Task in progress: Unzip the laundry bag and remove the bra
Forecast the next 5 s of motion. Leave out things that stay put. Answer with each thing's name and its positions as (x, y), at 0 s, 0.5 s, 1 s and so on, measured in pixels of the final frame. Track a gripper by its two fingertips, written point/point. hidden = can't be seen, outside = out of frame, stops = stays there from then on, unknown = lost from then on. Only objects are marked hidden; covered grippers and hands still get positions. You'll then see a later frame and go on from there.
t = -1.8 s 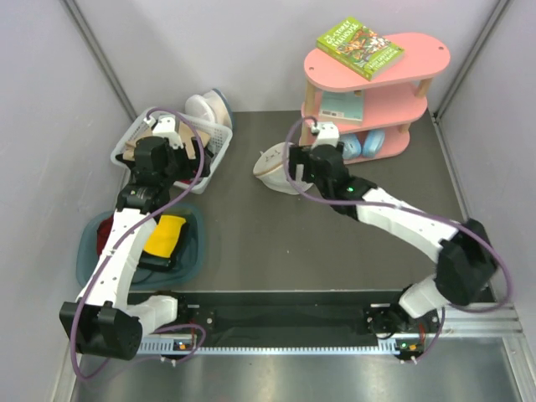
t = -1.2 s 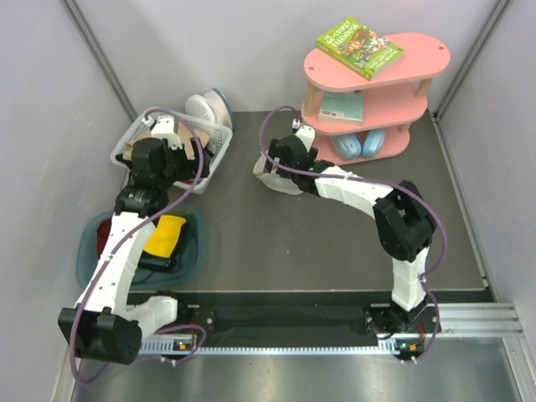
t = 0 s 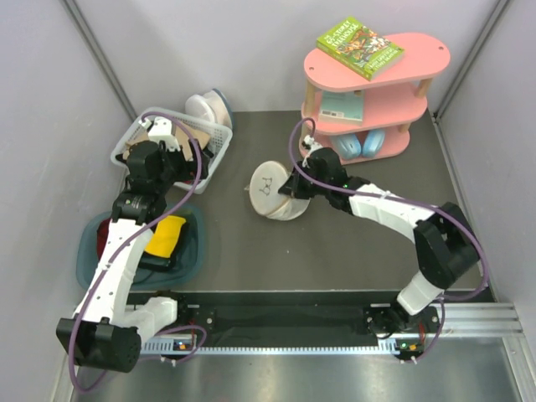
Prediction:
white mesh laundry bag: (279, 191) (275, 241) (281, 248) (285, 247) (289, 246) (285, 237) (280, 225) (275, 214) (265, 208) stops
robot's left gripper: (177, 159)/(207, 158) (186, 159)/(215, 161) (215, 190)/(239, 191) (230, 232)/(251, 228) (245, 244)/(263, 239) (258, 241)/(270, 239) (269, 236)/(270, 236) (263, 213)/(263, 213) (259, 201)/(259, 201) (262, 197)/(262, 197) (265, 199)/(265, 199)
robot's right gripper: (280, 191)/(280, 191) (283, 238)/(283, 238) (291, 246)/(299, 240) (300, 242)/(302, 241) (300, 246)/(302, 245) (300, 245)/(301, 244) (292, 224)/(293, 224) (293, 181)/(308, 175) (278, 210)/(291, 205) (262, 232)/(273, 230) (267, 227)/(278, 226)

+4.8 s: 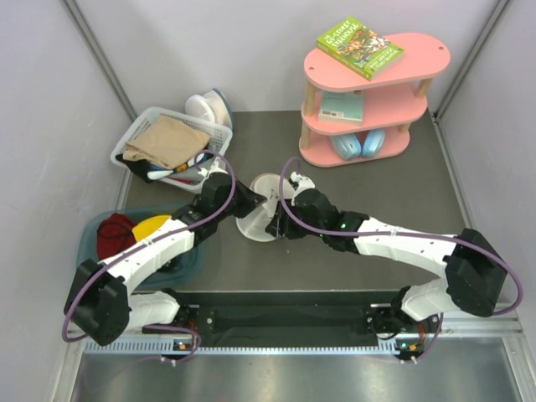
robot's left gripper: (264, 199)/(264, 199) (266, 198)/(267, 197) (266, 198)/(266, 198) (265, 198)/(266, 197) (262, 196)/(262, 195) (267, 198)/(269, 196) (256, 222)/(269, 214) (254, 228)/(263, 221) (259, 224)/(259, 224) (256, 220)/(256, 220) (248, 216)/(248, 216)
robot's right gripper: (267, 229)/(278, 228) (271, 223)/(276, 222) (276, 222)/(276, 222) (281, 222)/(281, 222) (292, 227)/(293, 227) (292, 229)/(292, 229) (272, 237)/(273, 237) (263, 236)/(263, 236) (264, 235)/(264, 235) (268, 234)/(268, 234) (283, 233)/(283, 233)

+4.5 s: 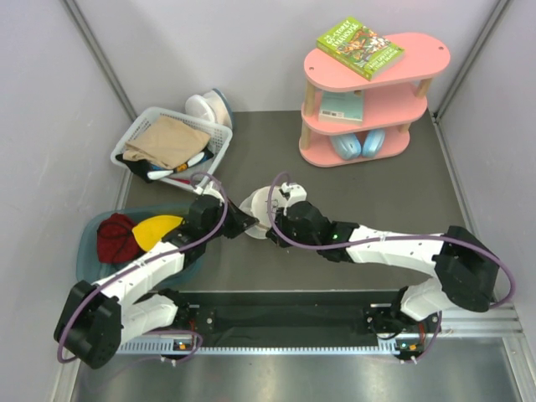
robot's left gripper: (256, 220)/(256, 220) (248, 216)/(248, 216) (240, 202)/(255, 193) (235, 223)/(249, 213) (244, 223)/(246, 222) (245, 220)/(245, 220) (242, 218)/(242, 218) (247, 210)/(248, 210) (237, 208)/(253, 199) (233, 223)/(243, 217) (241, 220)/(241, 220)
robot's right gripper: (268, 234)/(268, 234) (283, 233)/(283, 233) (274, 236)/(274, 236) (251, 230)/(251, 230) (250, 233)/(250, 233) (250, 233)/(251, 233) (270, 238)/(270, 238) (276, 236)/(276, 236) (259, 234)/(259, 234) (247, 234)/(247, 234) (248, 234)/(248, 234)

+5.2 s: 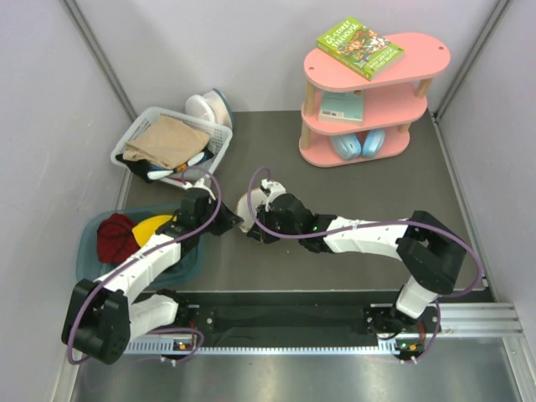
robot's left gripper: (240, 220)/(241, 220) (240, 218)/(240, 218) (242, 210)/(243, 209) (228, 215)/(243, 207) (231, 223)/(234, 221) (233, 221)/(233, 221) (232, 220)/(232, 220) (239, 205)/(239, 205) (224, 205)/(246, 197) (223, 231)/(243, 221) (238, 224)/(239, 223)
robot's right gripper: (249, 234)/(249, 234) (269, 239)/(270, 239) (271, 238)/(271, 238) (247, 232)/(247, 232) (241, 232)/(241, 232) (243, 234)/(243, 234) (263, 229)/(263, 229) (267, 229)/(267, 229) (257, 234)/(257, 234) (248, 234)/(248, 234) (247, 235)/(247, 235)

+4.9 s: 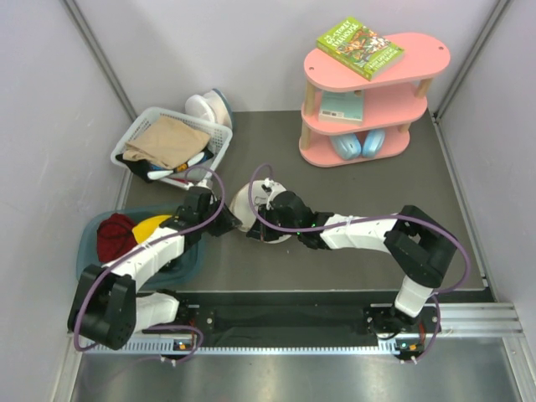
white mesh laundry bag: (260, 211) (260, 211) (261, 210) (263, 211) (264, 212) (264, 213) (264, 212) (264, 213) (265, 213) (268, 212) (272, 217)
robot's left gripper: (236, 225)/(240, 222) (238, 221)/(238, 221) (237, 217)/(237, 217) (238, 205)/(244, 203) (228, 217)/(244, 210) (238, 218)/(241, 216) (239, 215)/(239, 215) (238, 215)/(238, 215) (239, 215)/(239, 215) (230, 214)/(243, 208) (236, 211)/(244, 207)
robot's right gripper: (247, 235)/(248, 235) (247, 235)/(248, 235) (260, 229)/(260, 229) (256, 230)/(256, 230) (247, 229)/(247, 229) (247, 230)/(247, 230) (253, 230)/(253, 230) (267, 229)/(267, 229) (271, 227)/(271, 227) (279, 229)/(279, 229) (296, 238)/(296, 238)

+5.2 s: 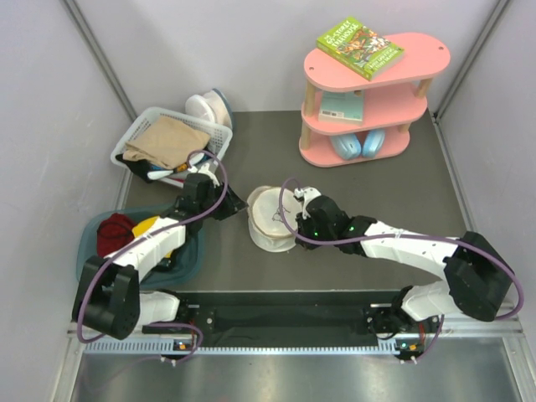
white mesh laundry bag: (274, 219) (274, 220) (274, 223) (275, 225) (274, 225) (274, 225) (274, 224) (277, 223) (285, 224) (293, 224) (293, 224)
robot's left gripper: (240, 208)/(247, 204) (251, 209)/(251, 209) (249, 227)/(249, 227) (249, 226)/(249, 226) (248, 225)/(248, 225) (247, 226)/(247, 226) (247, 226)/(247, 226) (246, 227)/(246, 227) stops
robot's right gripper: (297, 240)/(298, 240) (300, 243)/(304, 241) (279, 225)/(295, 216) (257, 242)/(265, 234) (255, 237)/(263, 230) (255, 238)/(263, 232) (261, 232)/(261, 232) (270, 213)/(270, 213) (324, 208)/(324, 208) (340, 207)/(361, 207) (302, 215)/(320, 212)

